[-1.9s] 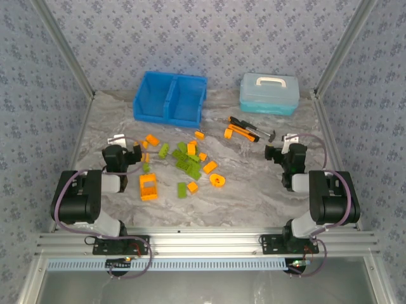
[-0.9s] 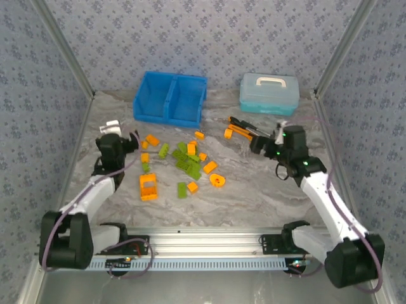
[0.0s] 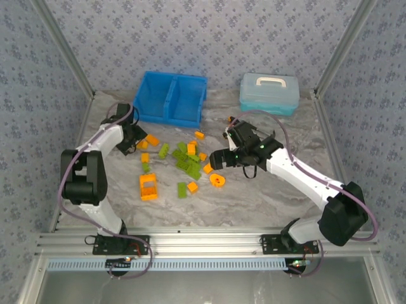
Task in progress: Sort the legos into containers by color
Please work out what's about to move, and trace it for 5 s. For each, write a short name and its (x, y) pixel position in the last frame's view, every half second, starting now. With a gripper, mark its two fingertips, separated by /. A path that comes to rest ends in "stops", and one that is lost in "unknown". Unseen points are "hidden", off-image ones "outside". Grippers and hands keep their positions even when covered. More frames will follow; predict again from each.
orange curved lego: (141, 144) (141, 144) (137, 149) (173, 103) (183, 106) (190, 109) (192, 111) (192, 111) hidden hidden hidden
orange round lego: (217, 181) (217, 181) (217, 181) (217, 181) (217, 181) (217, 181) (217, 181) (213, 173) (201, 150) (189, 128) (182, 112)
robot's left gripper: (129, 149)/(141, 138) (133, 153)/(141, 141) (134, 154)/(137, 149) (164, 103)/(169, 101) (185, 93)/(190, 93) (177, 93)/(189, 92) (147, 142)/(169, 139) (141, 163)/(163, 163) (133, 153)/(157, 156) (124, 156)/(148, 159) (125, 156)/(149, 158)
robot's right gripper: (214, 162)/(235, 158) (215, 165)/(237, 159) (217, 161)/(240, 156) (218, 158)/(241, 154) (221, 161)/(244, 158) (222, 161)/(245, 158) (211, 172)/(231, 163) (212, 182)/(220, 175) (192, 137)/(200, 131) (181, 103)/(189, 100) (172, 101)/(186, 95)

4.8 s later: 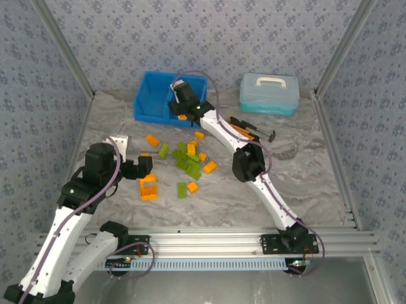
orange round lego: (181, 114) (182, 109) (183, 106) stops
long green lego: (164, 151) (164, 151) (164, 151) (163, 148) (162, 135) hidden (163, 107) stops
robot's left gripper: (124, 156)/(149, 158) (141, 151)/(161, 153) (153, 145)/(167, 146) (162, 151)/(166, 151) (156, 120)/(160, 120) (149, 94)/(153, 93) (149, 93)/(158, 91) (134, 122)/(144, 118) (143, 173)/(154, 168) (141, 170)/(149, 166) (144, 151)/(148, 149)
robot's right gripper: (174, 104)/(186, 99) (180, 97)/(197, 89) (212, 152)/(232, 144) (219, 158)/(239, 151) (218, 158)/(240, 151) (220, 158)/(242, 152) (222, 158)/(244, 153) (220, 157)/(242, 152) (217, 158)/(238, 153) (220, 159)/(242, 155) (219, 159)/(241, 156)

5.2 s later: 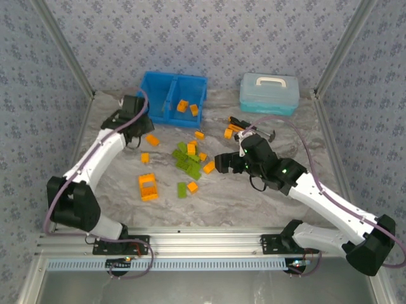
orange square lego: (192, 187) (192, 187) (192, 187) (192, 187) (192, 187) hidden hidden hidden hidden (190, 115) (190, 115)
robot's left gripper: (141, 126)/(146, 125) (151, 99)/(155, 98) (152, 100)/(159, 98) (150, 96)/(159, 93) (148, 152)/(167, 147) (131, 160)/(156, 158) (126, 159)/(151, 160) (120, 160)/(145, 162) (119, 160)/(145, 162) (120, 161)/(145, 163) (122, 160)/(148, 162)
robot's right gripper: (218, 159)/(240, 155) (217, 155)/(240, 151) (215, 154)/(238, 150) (214, 152)/(237, 149) (200, 167)/(221, 160) (189, 190)/(200, 182) (182, 177)/(188, 172) (174, 107)/(182, 104) (179, 114)/(187, 111) (179, 113)/(194, 107) (221, 121)/(240, 125)

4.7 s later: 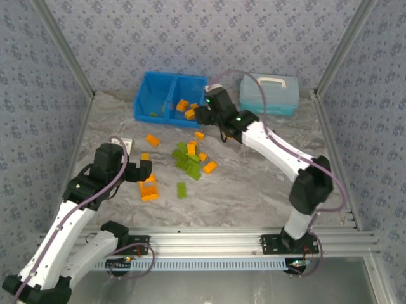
robot's left gripper: (121, 161)/(146, 163) (122, 160)/(148, 162) (122, 160)/(148, 162) (122, 160)/(148, 162) (122, 160)/(147, 162) (121, 160)/(147, 162) (123, 160)/(148, 161) (157, 167)/(177, 163) (174, 186)/(189, 185) (177, 189)/(184, 188) (158, 131)/(164, 129)
robot's right gripper: (201, 111)/(218, 108) (219, 132)/(239, 136) (225, 135)/(234, 137) (225, 131)/(232, 132) (194, 97)/(202, 97) (187, 100)/(198, 99) (190, 89)/(203, 87) (218, 124)/(242, 121) (224, 143)/(246, 140) stops

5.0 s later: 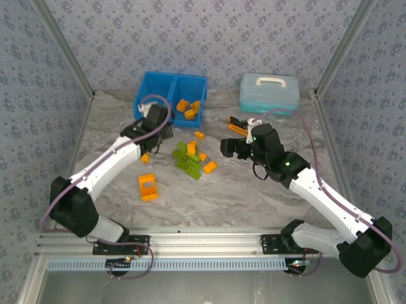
green studded lego: (183, 165) (183, 165) (183, 165) (183, 165) (183, 165) hidden hidden hidden hidden (154, 101) (155, 103)
robot's left gripper: (157, 130)/(164, 128) (149, 97)/(154, 96) (150, 93)/(160, 92) (148, 111)/(160, 105) (169, 172)/(179, 164) (178, 170)/(188, 162) (179, 169)/(184, 165) (158, 124)/(165, 121) (150, 86)/(156, 86) (149, 97)/(159, 96) (139, 94)/(151, 89)

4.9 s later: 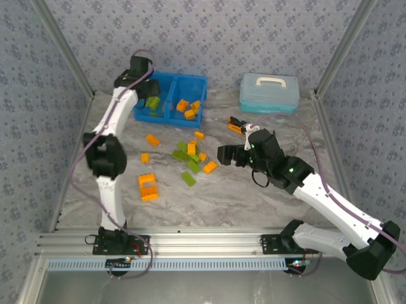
flat green lego: (188, 179) (188, 179) (188, 179) (187, 180) hidden hidden hidden (159, 105) stops
robot's left gripper: (144, 92)/(155, 89) (165, 148)/(176, 141) (175, 181)/(187, 173) (180, 182)/(190, 176) (180, 181)/(186, 178) (153, 119)/(159, 116) (145, 85)/(150, 83) (148, 92)/(158, 91) (141, 101)/(152, 98) (142, 148)/(159, 143) (139, 163)/(161, 159)
robot's right gripper: (220, 150)/(243, 148) (222, 148)/(245, 146) (222, 148)/(245, 147) (225, 148)/(248, 148) (225, 149)/(248, 149) (225, 149)/(248, 149) (227, 151)/(250, 151) (230, 151)/(253, 151) (225, 152)/(248, 151) (207, 160)/(229, 155) (203, 161)/(221, 162)

